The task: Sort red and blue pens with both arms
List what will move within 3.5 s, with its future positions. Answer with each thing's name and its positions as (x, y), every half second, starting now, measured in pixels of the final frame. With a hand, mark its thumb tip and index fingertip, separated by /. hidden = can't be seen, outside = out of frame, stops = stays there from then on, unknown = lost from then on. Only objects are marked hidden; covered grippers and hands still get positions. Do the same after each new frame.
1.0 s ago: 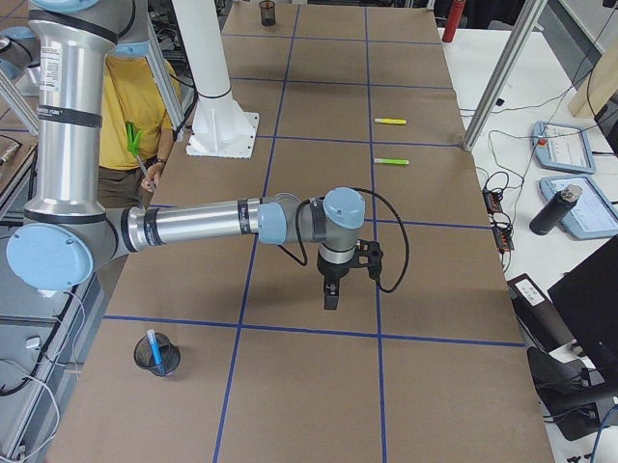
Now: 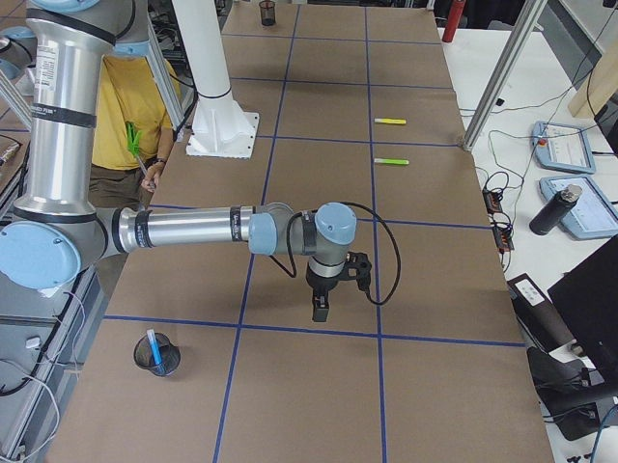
human hand on the left: outside outside (134, 190)/(127, 195) (136, 189)/(130, 195) (138, 188)/(134, 195) (138, 191)/(136, 198) (137, 196)/(134, 204) (136, 202)/(133, 209)

